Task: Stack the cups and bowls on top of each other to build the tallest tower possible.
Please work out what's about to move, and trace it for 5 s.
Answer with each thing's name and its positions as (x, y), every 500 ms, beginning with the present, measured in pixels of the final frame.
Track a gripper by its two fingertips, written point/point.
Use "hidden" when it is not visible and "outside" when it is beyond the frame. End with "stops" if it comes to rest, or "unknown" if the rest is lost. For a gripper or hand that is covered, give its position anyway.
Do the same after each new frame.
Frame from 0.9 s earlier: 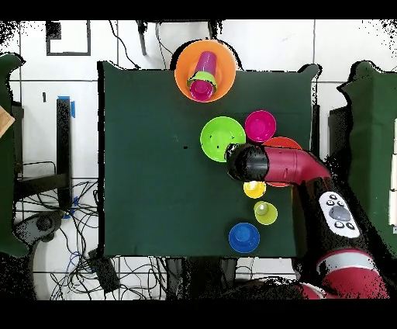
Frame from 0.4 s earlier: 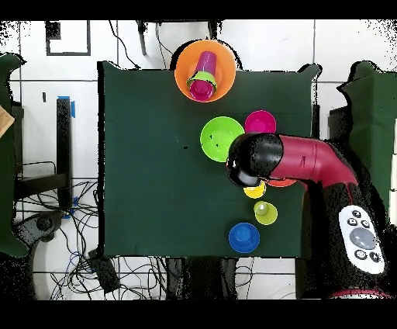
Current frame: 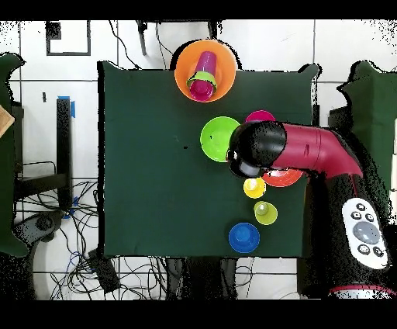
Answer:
gripper: (247, 159)/(248, 160) (237, 141)/(250, 145) (236, 135)/(249, 140) (232, 140)/(244, 145) (227, 150)/(239, 154) (225, 155)/(236, 159) (226, 157)/(234, 159) (230, 158)/(230, 158) (228, 157)/(232, 158) (230, 154)/(242, 158) (236, 147)/(247, 151)

